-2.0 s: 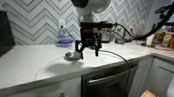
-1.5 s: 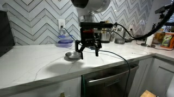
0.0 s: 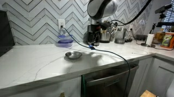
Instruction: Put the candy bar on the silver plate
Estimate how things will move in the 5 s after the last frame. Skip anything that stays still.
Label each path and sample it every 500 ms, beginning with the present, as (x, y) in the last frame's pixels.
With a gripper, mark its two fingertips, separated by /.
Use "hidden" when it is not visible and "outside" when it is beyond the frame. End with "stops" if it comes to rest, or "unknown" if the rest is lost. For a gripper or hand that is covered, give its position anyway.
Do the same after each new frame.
gripper: (97, 41)/(93, 45) (99, 39)/(97, 43) (98, 38)/(97, 43) (96, 38)/(96, 44) (95, 41)/(95, 47) (95, 46)/(95, 48) (94, 48)/(94, 49) (93, 47)/(93, 49) (93, 47)/(93, 49) (93, 49)/(93, 49) (92, 43)/(92, 43)

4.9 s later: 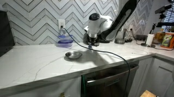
blue candy bar: (91, 46) (90, 41) (84, 35) (75, 34) (74, 35) (70, 35) (70, 38) (73, 40) (77, 43) (77, 47) (76, 49)
gripper: (92, 44)/(92, 44) (92, 34)/(92, 34) (85, 27)/(85, 27) (75, 27)/(75, 27) (75, 27)/(75, 27) (72, 27)/(72, 27) (70, 29)/(70, 29) (74, 31)/(74, 31) (76, 35)/(76, 35) (76, 39)/(76, 39) (76, 40)/(76, 40)

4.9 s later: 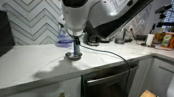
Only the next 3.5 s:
blue candy bar: (77, 48) (73, 51) (70, 54) stops
silver plate: (74, 56) (72, 55) (71, 54) stops
gripper: (76, 39)/(76, 40) (74, 44)/(74, 44) (72, 51)/(72, 52) (73, 53)/(73, 54) (71, 46)/(73, 52) (77, 49)/(78, 58) (86, 40)/(87, 46) (98, 27)/(98, 30)

